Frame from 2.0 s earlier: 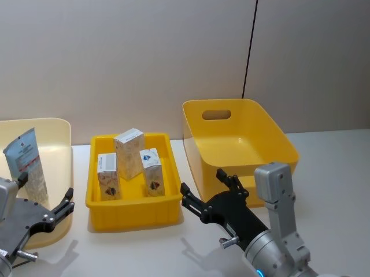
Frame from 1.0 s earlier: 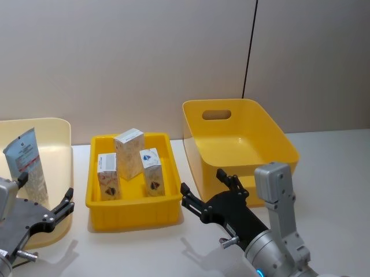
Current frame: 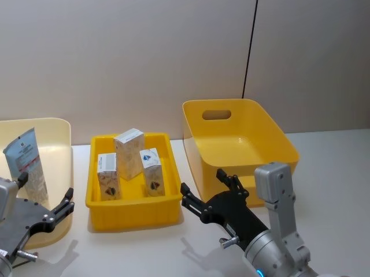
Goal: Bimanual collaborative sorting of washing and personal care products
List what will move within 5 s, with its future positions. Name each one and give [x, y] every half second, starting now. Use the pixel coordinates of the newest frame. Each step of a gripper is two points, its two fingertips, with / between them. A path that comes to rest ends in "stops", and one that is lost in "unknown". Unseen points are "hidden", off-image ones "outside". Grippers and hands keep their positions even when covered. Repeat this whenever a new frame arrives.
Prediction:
light blue cleanser tube: [28, 166] [28, 166] [28, 166] [28, 166] [28, 166] [28, 166] [27, 166] [25, 165] [22, 161] [24, 144] [39, 137]
left gripper: [25, 174]/[71, 189] [23, 172]/[68, 188] [10, 168]/[53, 181] [0, 165]/[37, 176] [1, 162]/[32, 173] [3, 160]/[37, 168] [8, 158]/[39, 164] [18, 159]/[33, 162] [19, 153]/[30, 156] [18, 134]/[29, 137] [34, 127]/[45, 130]

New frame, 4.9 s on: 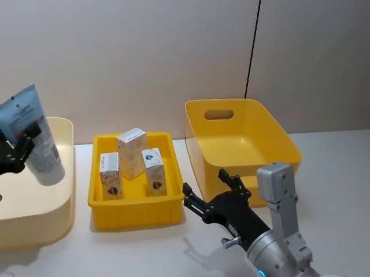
light blue cleanser tube: [32, 134] [67, 149] [91, 168] [97, 175] [96, 177] [97, 178] [97, 178] [97, 179] [95, 180] [96, 181] [125, 171]
left gripper: [27, 124]/[38, 126] [64, 139]/[76, 143] [88, 156]/[100, 162] [95, 162]/[106, 168] [94, 164]/[106, 171] [95, 165]/[106, 171] [95, 165]/[106, 171] [95, 165]/[106, 171] [89, 157]/[111, 176] [90, 152]/[116, 181] [91, 152]/[116, 182]
right gripper: [186, 184]/[221, 170] [186, 184]/[221, 170] [185, 184]/[221, 170] [175, 187]/[210, 171] [142, 193]/[175, 171] [103, 200]/[136, 173] [84, 208]/[116, 178] [82, 207]/[106, 184] [82, 206]/[101, 186] [85, 207]/[102, 187] [113, 188]/[132, 178]

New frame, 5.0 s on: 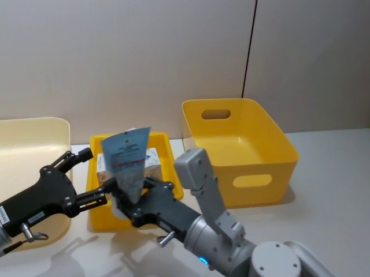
light blue cleanser tube: [125, 171] [178, 148] [223, 112] [248, 88] [253, 93] [247, 103] [242, 115] [238, 143] [237, 150] [235, 151] [232, 153]
right gripper: [113, 188]/[132, 178] [164, 161]/[186, 154] [206, 121]/[231, 119] [229, 96]/[255, 97] [235, 102]/[259, 104] [231, 114]/[255, 116] [227, 124]/[254, 122] [220, 128]/[259, 122] [218, 129]/[259, 122] [221, 118]/[262, 112] [224, 105]/[265, 99]

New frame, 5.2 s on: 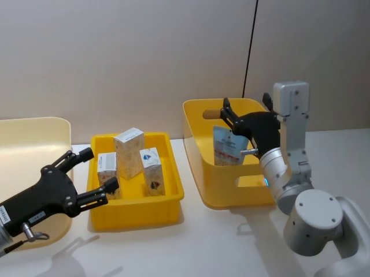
left gripper: [91, 152]/[116, 182] [86, 156]/[115, 183] [81, 160]/[113, 185] [73, 164]/[109, 186] [56, 168]/[95, 187] [39, 171]/[82, 188] [27, 173]/[72, 189] stops
right gripper: [225, 99]/[266, 94] [214, 124]/[253, 116] [202, 149]/[240, 138] [192, 170]/[229, 157] [188, 179]/[224, 165] [186, 184]/[222, 170] [182, 182]/[219, 167] [171, 176]/[207, 160] [160, 171]/[196, 155] [152, 169]/[186, 153] [144, 168]/[178, 152]

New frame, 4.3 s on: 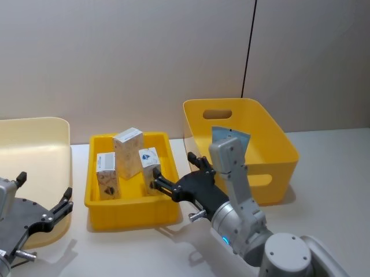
small carton with blue logo: [153, 172] [153, 172] [153, 172] [152, 172] [150, 170] [153, 155] [158, 135] [168, 111] [201, 78] [244, 74] [277, 84]
right gripper: [155, 169]/[190, 154] [147, 168]/[181, 152] [140, 168]/[173, 151] [134, 167]/[165, 151] [139, 163]/[159, 153] [144, 147]/[162, 138] [149, 128]/[168, 118] [160, 104]/[179, 95] [192, 72]/[214, 65] [235, 66]/[259, 61] [267, 75]/[291, 72]

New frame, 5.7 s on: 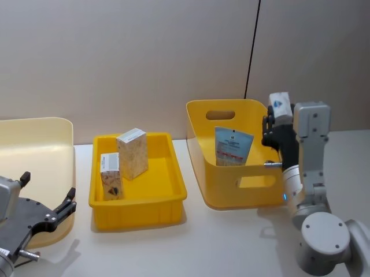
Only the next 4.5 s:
light blue cleanser tube: [231, 154] [223, 154] [215, 154] stops
small carton with blue logo: [279, 117] [261, 142] [243, 167] stops
right gripper: [270, 107]/[293, 105] [255, 113]/[286, 111] [239, 119]/[279, 117] [235, 118]/[276, 117] [241, 101]/[283, 99] [243, 95]/[286, 92] [245, 92]/[288, 89] [224, 123]/[265, 116] [203, 154]/[242, 143] [183, 184]/[219, 170]

